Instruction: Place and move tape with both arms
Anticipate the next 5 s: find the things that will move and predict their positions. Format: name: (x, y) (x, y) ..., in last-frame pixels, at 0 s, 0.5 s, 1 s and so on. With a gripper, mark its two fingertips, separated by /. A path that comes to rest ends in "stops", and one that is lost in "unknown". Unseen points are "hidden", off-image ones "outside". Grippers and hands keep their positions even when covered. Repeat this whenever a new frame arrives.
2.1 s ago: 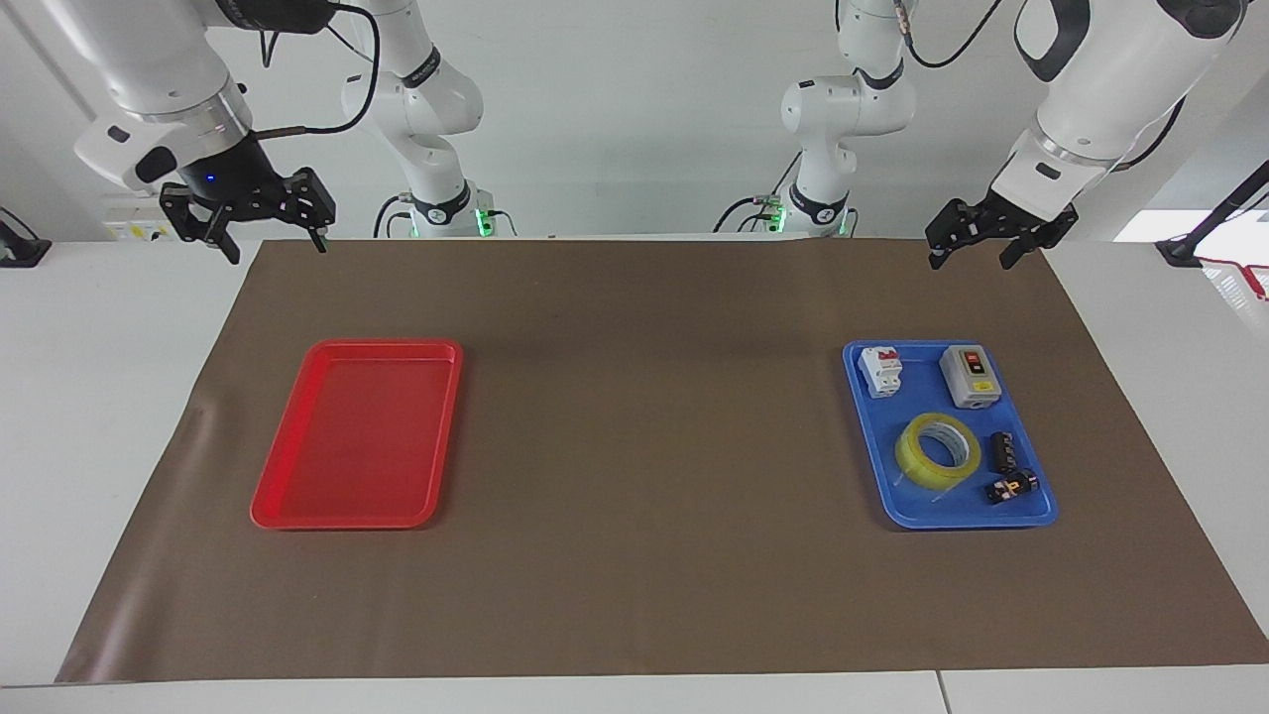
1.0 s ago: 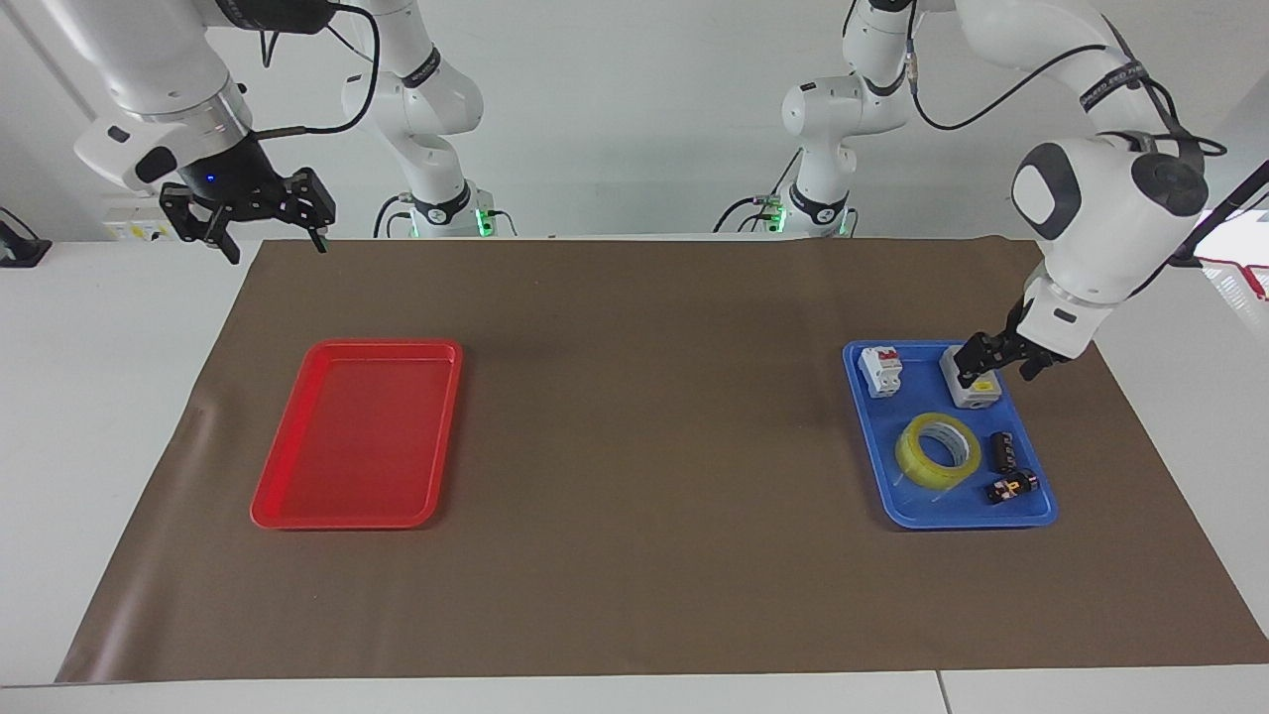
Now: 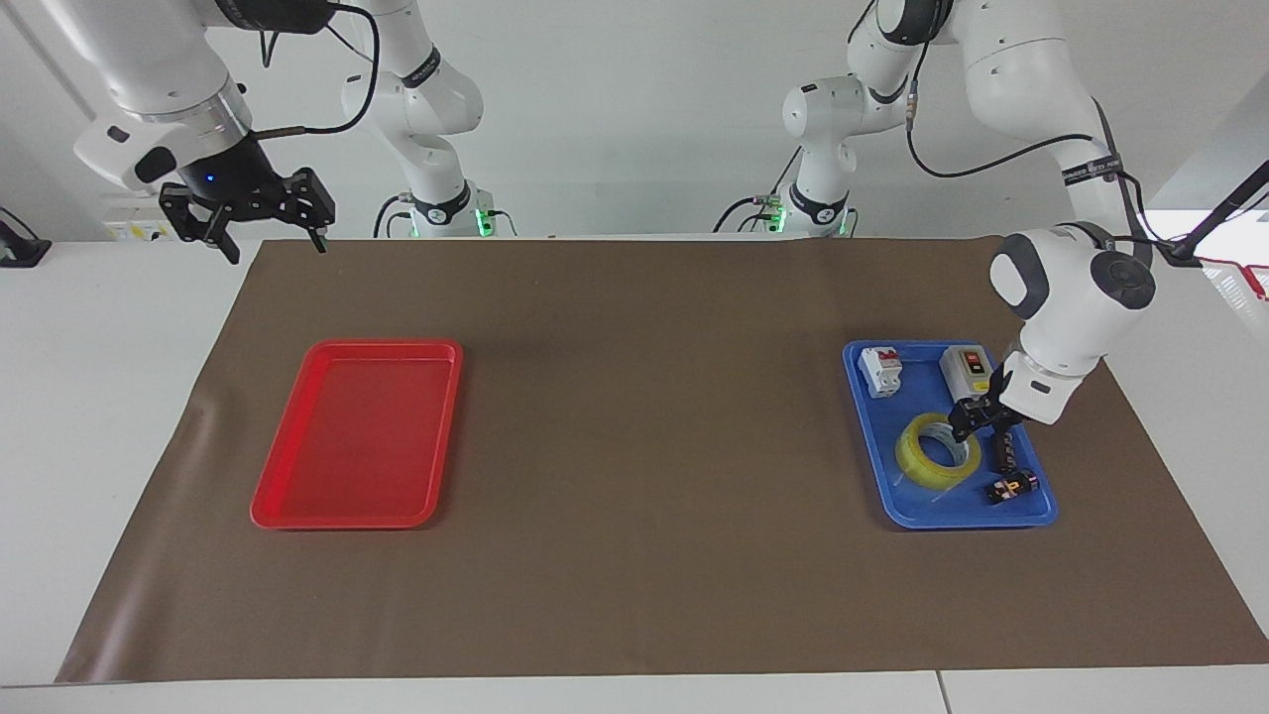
yellow tape roll: (938, 450) (938, 450) (938, 450) (940, 429) (747, 406) (667, 413) (638, 433) stops
robot's left gripper: (963, 438)/(1001, 430) (958, 443)/(984, 437) (958, 448)/(972, 444) (968, 424)/(980, 420) (755, 397)/(767, 392) (650, 413)/(662, 409) (660, 426)/(671, 421) (658, 428)/(673, 421) (738, 401)/(789, 375) (916, 331)/(976, 317) (944, 294)/(1007, 289)
robot's right gripper: (237, 256)/(318, 246) (237, 256)/(318, 246) (237, 256)/(318, 246) (237, 256)/(318, 246) (237, 256)/(318, 246) (237, 256)/(318, 246) (234, 255)/(315, 246) (235, 255)/(316, 246) (240, 260)/(321, 250) (342, 323)/(417, 311) (522, 408)/(583, 396)

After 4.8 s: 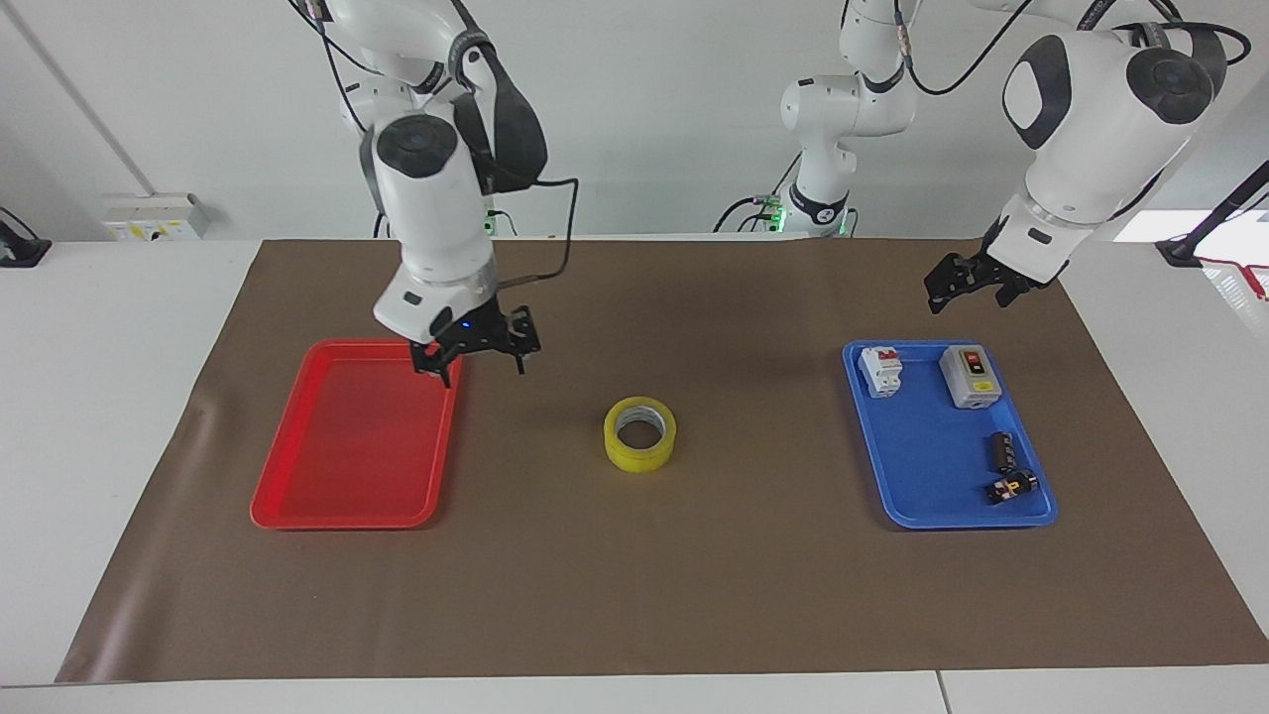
yellow tape roll: (638, 434) (638, 434) (638, 434) (638, 434) (611, 438) (416, 415) (357, 421) (362, 422) stops
robot's left gripper: (941, 305)/(1004, 299) (945, 284)/(1010, 281) (945, 272)/(1010, 271) (936, 269)/(1000, 270) stops
robot's right gripper: (451, 383)/(518, 370) (572, 426)/(629, 416) (582, 451)/(636, 440) (603, 455)/(621, 452) (572, 453)/(586, 451) (372, 430)/(388, 428) (322, 438)/(337, 435) (326, 440)/(340, 437) (327, 441)/(348, 437) (292, 405)/(359, 402) (267, 301)/(342, 307)

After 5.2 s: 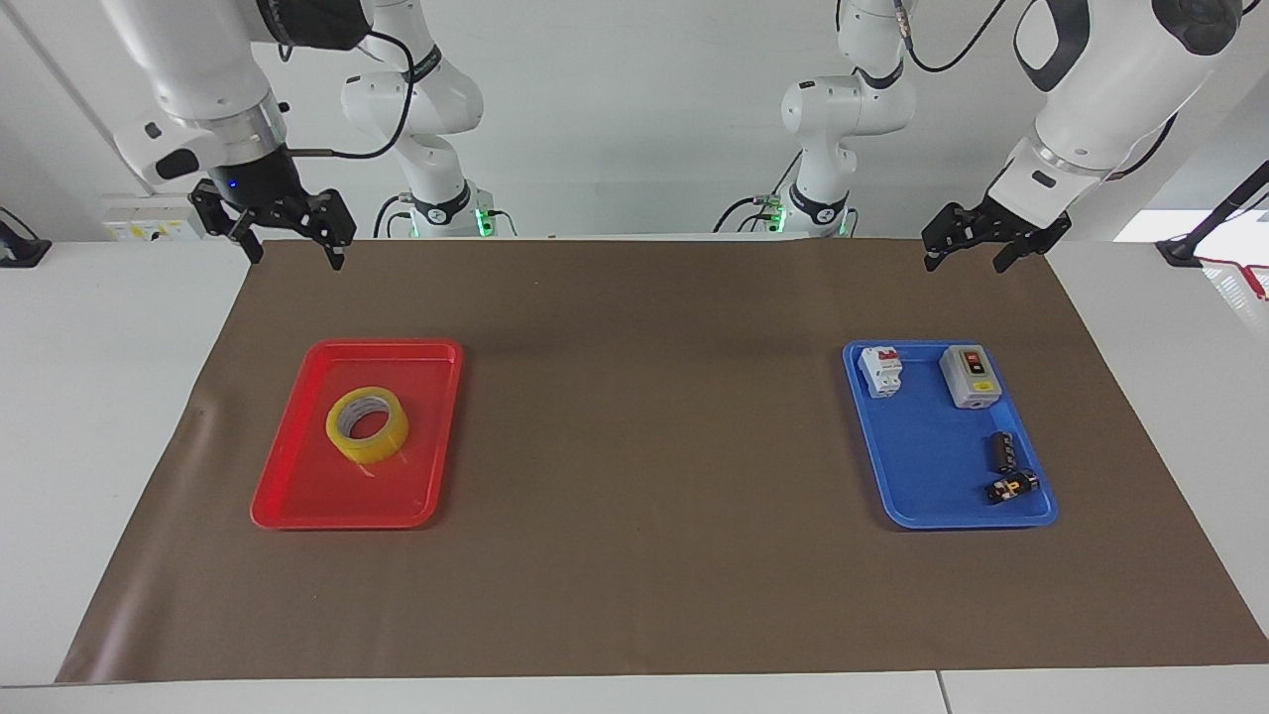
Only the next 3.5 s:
robot's right gripper: (259, 260)/(335, 266) (260, 239)/(337, 242) (254, 218)/(333, 218) stops

